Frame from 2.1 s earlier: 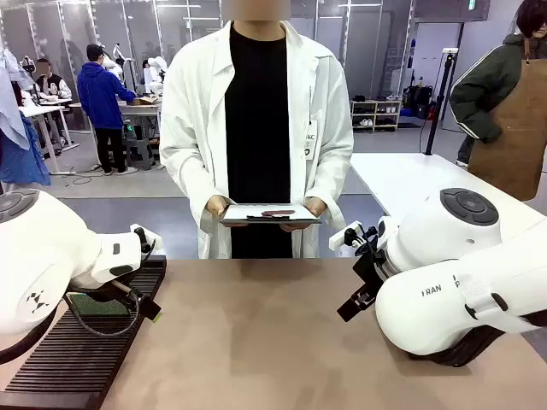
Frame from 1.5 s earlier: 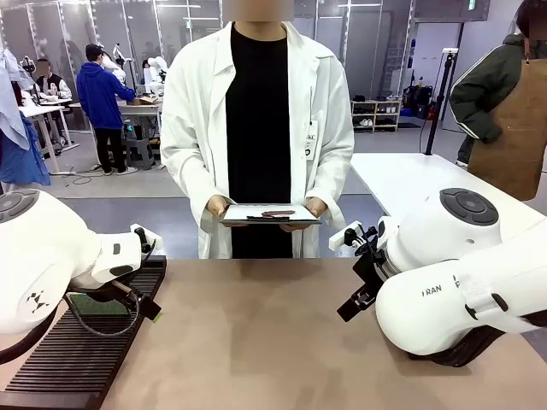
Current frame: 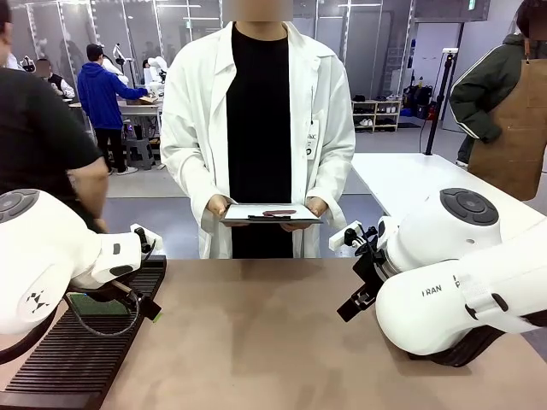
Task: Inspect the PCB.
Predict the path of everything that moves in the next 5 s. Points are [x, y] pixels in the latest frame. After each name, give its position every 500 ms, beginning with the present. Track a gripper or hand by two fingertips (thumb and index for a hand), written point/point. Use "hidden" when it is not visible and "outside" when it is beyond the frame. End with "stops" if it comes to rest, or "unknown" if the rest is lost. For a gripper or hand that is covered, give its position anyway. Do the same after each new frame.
robot's left gripper: [157, 315]/[130, 297] [154, 303]/[125, 286] [117, 291]/[102, 290] outside/[4, 320] outside outside outside [2, 283]/outside [49, 286]/[52, 247] [51, 288]/[55, 249] [67, 289]/[76, 250]
robot's right gripper: [370, 293]/[342, 313] [369, 285]/[341, 305] [388, 277]/[369, 279] [472, 285]/[477, 270] [545, 324]/outside outside stops

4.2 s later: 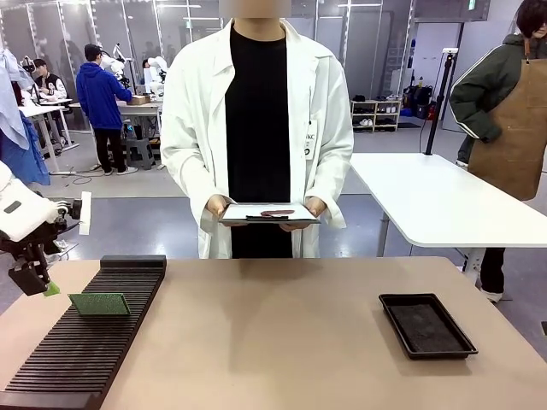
green circuit board: [100, 305] [100, 305] [100, 305] [100, 305] [100, 305] [100, 305] [101, 303] [102, 300] [95, 291] [87, 272] [97, 274]
hand on the left: [220, 213]/[239, 222] [220, 212]/[239, 222] [220, 212]/[239, 221] [221, 212]/[239, 221] [222, 210]/[240, 220] [222, 210]/[241, 220] [222, 210]/[241, 220] [220, 210]/[239, 221] [220, 211]/[239, 221] [222, 208]/[240, 221] [224, 202]/[241, 216]
hand on the right: [306, 208]/[281, 225] [306, 207]/[281, 225] [306, 207]/[281, 225] [306, 207]/[281, 224] [306, 206]/[281, 224] [307, 206]/[281, 224] [307, 206]/[281, 224] [306, 207]/[280, 225] [306, 207]/[281, 226] [305, 206]/[284, 225] [294, 200]/[289, 216]
robot's left gripper: [52, 291]/[56, 252] [52, 287]/[57, 249] [70, 292]/[82, 253] [79, 296]/[94, 261] [76, 302]/[90, 268] [80, 311]/[91, 284] [87, 307]/[91, 297] [86, 306]/[87, 303] [76, 293]/[77, 292] [78, 288]/[78, 288] [92, 290]/[93, 290]

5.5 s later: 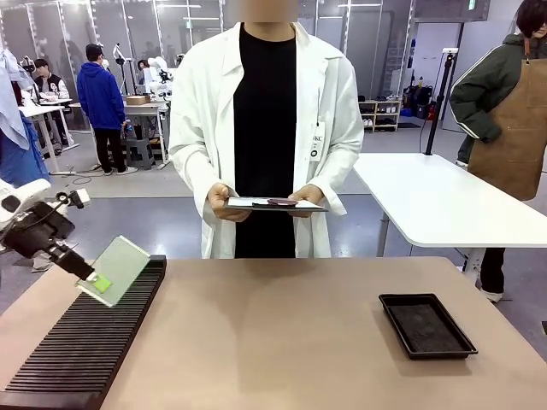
green circuit board: [114, 272] [154, 234] [182, 209] [184, 208] [184, 208] [184, 208] [184, 208] [184, 208] [185, 208] [185, 207] [198, 197]
clipboard with white paper: [273, 204] [275, 202] [276, 201] [284, 202] [293, 201] [296, 199] [296, 198] [291, 197] [293, 196] [292, 199] [287, 202]
dark red pen: [283, 202] [283, 199] [285, 199] [293, 201] [303, 201] [306, 200] [306, 197] [300, 194] [304, 193] [303, 198] [298, 202]
hand on the left: [226, 198]/[242, 212] [228, 197]/[240, 211] [231, 194]/[239, 210] [232, 192]/[239, 208] [228, 190]/[240, 203] [197, 194]/[212, 199] [170, 199]/[185, 196] [181, 196]/[190, 196] [185, 196]/[192, 196] [185, 195]/[192, 195] [194, 186]/[201, 187]
hand on the right: [289, 197]/[290, 212] [290, 195]/[292, 210] [294, 193]/[297, 208] [301, 193]/[307, 209] [310, 192]/[317, 209] [312, 190]/[320, 208] [311, 188]/[320, 207] [305, 186]/[311, 204] [303, 185]/[309, 203] [303, 188]/[311, 205] [303, 190]/[312, 206]
robot's left gripper: [107, 288]/[107, 288] [157, 243]/[157, 244] [186, 219]/[187, 220] [186, 217]/[187, 218] [187, 217]/[187, 218] [187, 217]/[187, 218] [187, 217]/[187, 218] [187, 217]/[187, 218] [187, 217]/[187, 218] [187, 217]/[187, 218] [181, 205]/[186, 228]

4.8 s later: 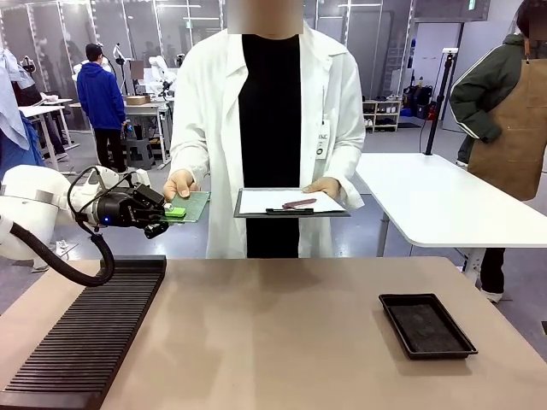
green circuit board: [185, 207] [216, 181] [246, 156] [275, 154] [277, 163] [283, 159] [286, 158] [283, 161] [280, 159] [299, 138] [350, 117]
clipboard with white paper: [288, 202] [286, 201] [284, 200] [287, 197] [286, 198] [287, 201] [288, 202] [287, 201] [285, 201] [297, 202] [324, 201]
dark red pen: [299, 203] [296, 201] [293, 199] [297, 196] [297, 198] [297, 201] [298, 202] [297, 202] [296, 202] [310, 201] [338, 201]
hand on the left: [185, 195]/[192, 195] [208, 172]/[215, 176] [230, 149]/[237, 157] [257, 149]/[262, 157] [259, 156]/[265, 164] [261, 152]/[268, 159] [265, 153]/[273, 160] [266, 159]/[273, 167] [260, 160]/[269, 167] [279, 144]/[296, 154] [328, 125]/[345, 136]
hand on the right: [303, 190]/[312, 206] [303, 190]/[312, 207] [303, 190]/[312, 208] [305, 189]/[313, 208] [305, 190]/[314, 208] [306, 191]/[316, 208] [307, 191]/[317, 208] [306, 190]/[317, 207] [302, 190]/[314, 206] [309, 188]/[321, 202] [330, 188]/[341, 200]
robot's left gripper: [183, 210]/[187, 225] [181, 206]/[186, 230] [179, 202]/[186, 233] [179, 202]/[186, 233] [179, 202]/[186, 233] [163, 198]/[172, 230] [61, 229]/[78, 265] outside/[7, 305] outside stops

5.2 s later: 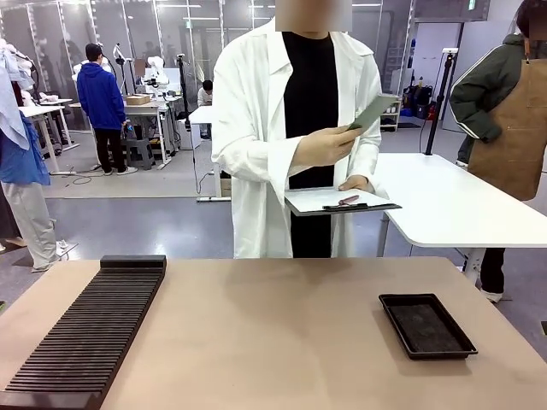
green circuit board: [371, 114] [370, 182] [366, 210] [365, 208] [365, 208] [364, 208] [364, 208] stops
clipboard with white paper: [335, 201] [328, 210] [320, 214] [323, 212] stops
dark red pen: [349, 200] [343, 208] stops
hand on the left: [351, 127]/[362, 131] [354, 178]/[353, 189] [351, 202]/[344, 214] stops
hand on the right: [339, 188]/[350, 200] [335, 192]/[344, 205] [329, 195]/[338, 208] [337, 196]/[344, 208] [338, 195]/[345, 208] stops
robot's right gripper: outside outside outside outside [523, 286]/[544, 248] [461, 239]/[476, 189] [425, 229]/[431, 180] [381, 232]/[382, 185] [359, 218]/[359, 210] [355, 215]/[356, 206] [356, 216]/[356, 214]

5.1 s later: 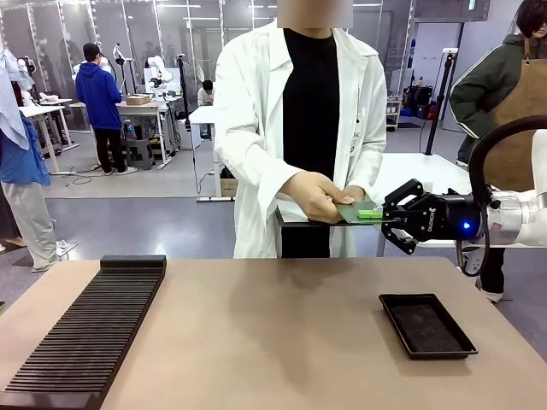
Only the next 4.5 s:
green circuit board: [362, 213] [362, 213] [362, 213] [361, 212] [360, 212] [360, 212] [361, 212] [409, 238] [416, 260] [424, 283]
clipboard with white paper: [327, 212] [327, 212] [326, 212] [323, 213] [313, 215] [311, 215] [312, 214] [309, 209] [289, 208] [270, 208]
dark red pen: [340, 212] [340, 212] [339, 212] [335, 213] [325, 214] [323, 214] [320, 216] [319, 212] [299, 210] [280, 209]
hand on the left: [352, 202]/[344, 216] [352, 202]/[344, 216] [352, 201]/[343, 216] [348, 199]/[342, 217] [329, 190]/[338, 221] [316, 188]/[332, 223] [285, 184]/[293, 208] [256, 196]/[258, 213] [246, 194]/[244, 211] [236, 192]/[229, 209]
hand on the right: [342, 196]/[350, 208] [342, 196]/[349, 208] [340, 196]/[348, 208] [334, 196]/[343, 209] [320, 198]/[332, 210] [315, 199]/[329, 211] [322, 200]/[334, 213] [324, 198]/[334, 214] [306, 198]/[316, 213] [287, 197]/[298, 212]
robot's right gripper: [357, 216]/[357, 215] [356, 216]/[357, 215] [356, 216]/[357, 215] [356, 216]/[357, 215] [356, 216]/[357, 215] [356, 216]/[357, 215] [358, 216]/[358, 215] [405, 246]/[405, 245] [436, 273]/[435, 272] [422, 295]/[421, 294]

